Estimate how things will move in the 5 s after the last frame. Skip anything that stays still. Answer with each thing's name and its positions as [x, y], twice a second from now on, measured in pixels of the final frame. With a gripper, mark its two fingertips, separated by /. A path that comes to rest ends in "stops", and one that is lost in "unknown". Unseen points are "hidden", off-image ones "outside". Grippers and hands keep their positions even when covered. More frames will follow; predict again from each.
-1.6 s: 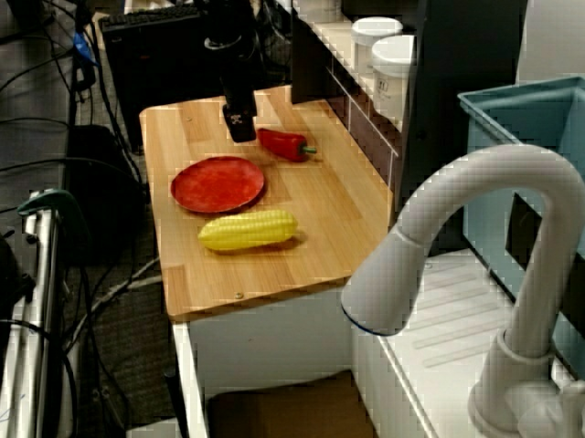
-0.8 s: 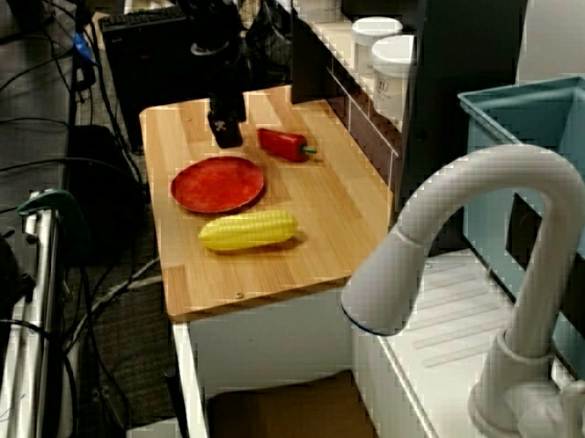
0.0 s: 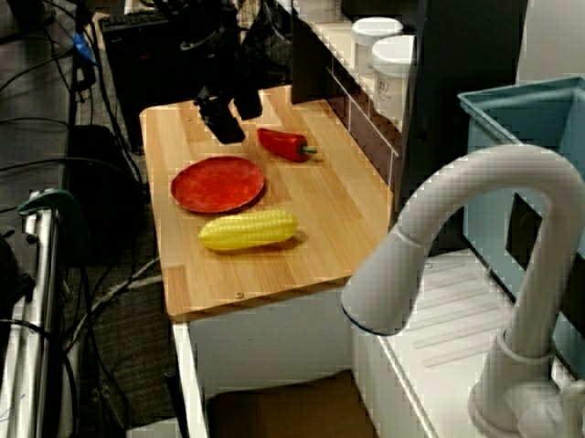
red chili pepper: [284, 145] [284, 145] [284, 145] [284, 145] [284, 145] [284, 145] [284, 145] [281, 145] [274, 145] [249, 122] [226, 113]
black robot gripper: [233, 141]/[251, 117] [246, 138]/[264, 113] [260, 135]/[277, 108] [268, 135]/[286, 109] [272, 137]/[292, 113] [272, 146]/[292, 121] [272, 154]/[292, 130] [271, 163]/[287, 138] [267, 161]/[279, 140] [241, 136]/[253, 116] [218, 128]/[230, 108]

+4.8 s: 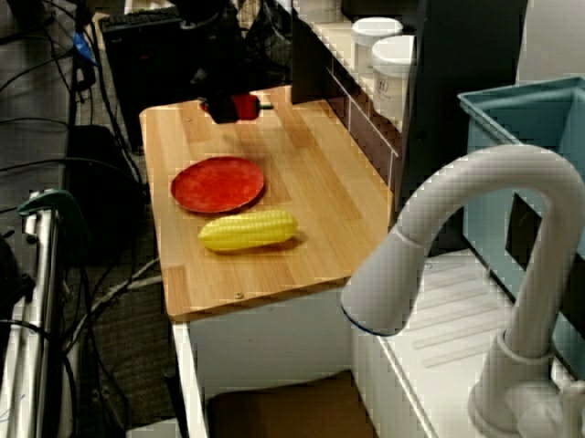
red chili pepper: [234, 108] [215, 122] [196, 137] [192, 150] [208, 168] [214, 175] stops
black robot gripper: [226, 121]/[237, 102] [207, 137]/[219, 116] [188, 153]/[201, 130] [186, 167]/[199, 144] [201, 183]/[213, 162] [206, 186]/[218, 158] [200, 170]/[212, 142] [191, 159]/[203, 136] [189, 158]/[204, 137] [191, 189]/[206, 166] [211, 215]/[221, 187]

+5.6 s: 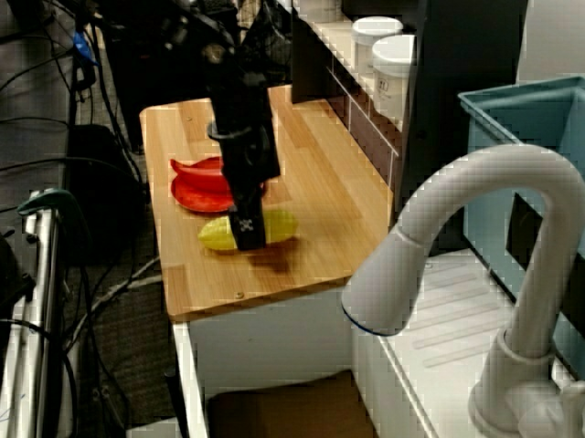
yellow corn cob: [248, 230] [243, 189] [239, 148] [237, 109] [249, 79] [231, 88] [230, 104] [230, 120] stops
black robot gripper: [250, 248]/[255, 213] [249, 209]/[252, 176] [248, 169]/[249, 139] [249, 132]/[249, 104] [260, 100]/[259, 76] [241, 108]/[241, 84] [238, 125]/[239, 100] [235, 142]/[236, 116] [231, 134]/[232, 107] [221, 116]/[223, 92] [199, 102]/[204, 79]

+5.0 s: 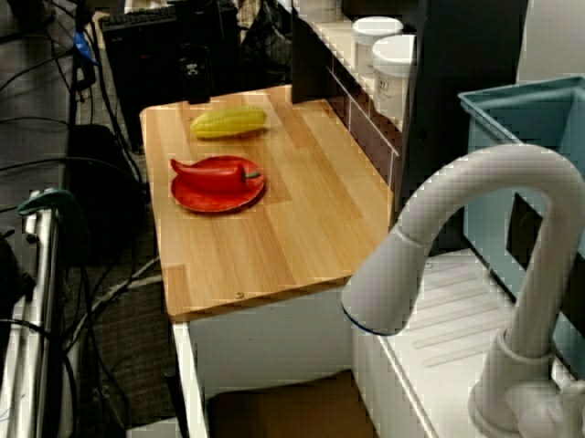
red chili pepper: [215, 176] [215, 176] [215, 176] [219, 176] [223, 177] [227, 177] [225, 169] [224, 149] [234, 135] [248, 162] [268, 183]
black robot gripper: [199, 102]/[204, 79] [171, 123]/[183, 105] [160, 162]/[180, 140] [174, 172]/[192, 148] [187, 182]/[204, 157] [201, 192]/[216, 165] [202, 184]/[214, 163] [201, 162]/[212, 143] [211, 149]/[221, 129] [222, 175]/[234, 154] [239, 196]/[253, 174]

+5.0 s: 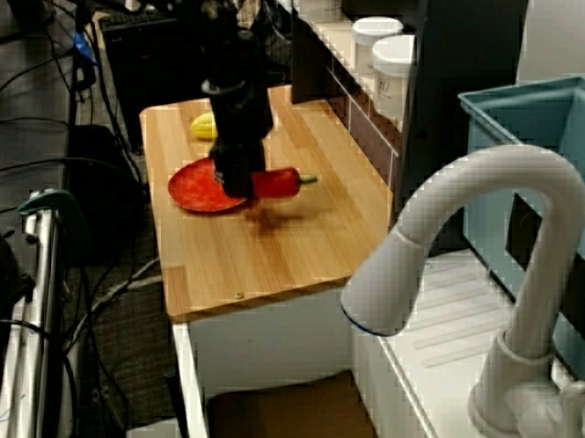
red chili pepper: [268, 183] [290, 205] stops
red plate: [215, 183] [215, 183] [213, 183] [199, 182] stops
black robot gripper: [239, 196]/[253, 174] [263, 219]/[277, 194] [264, 234]/[279, 198] [240, 208]/[257, 181] [211, 164]/[229, 142] [209, 142]/[222, 121] [220, 127]/[226, 104] [227, 117]/[232, 93] [229, 120]/[233, 96] [230, 129]/[234, 104] [235, 147]/[236, 120]

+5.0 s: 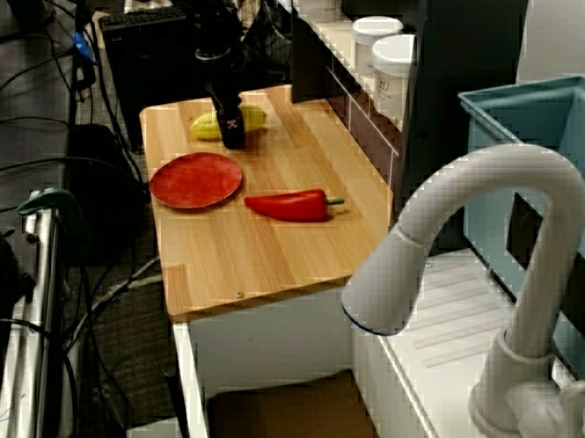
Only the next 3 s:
yellow corn cob: [228, 122] [222, 117] [202, 108] [184, 110] [183, 155] [190, 169] [196, 172]
black robot gripper: [235, 147]/[236, 120] [227, 136]/[228, 112] [204, 128]/[207, 103] [183, 132]/[188, 105] [180, 179]/[190, 150] [186, 190]/[197, 160] [182, 185]/[195, 155]

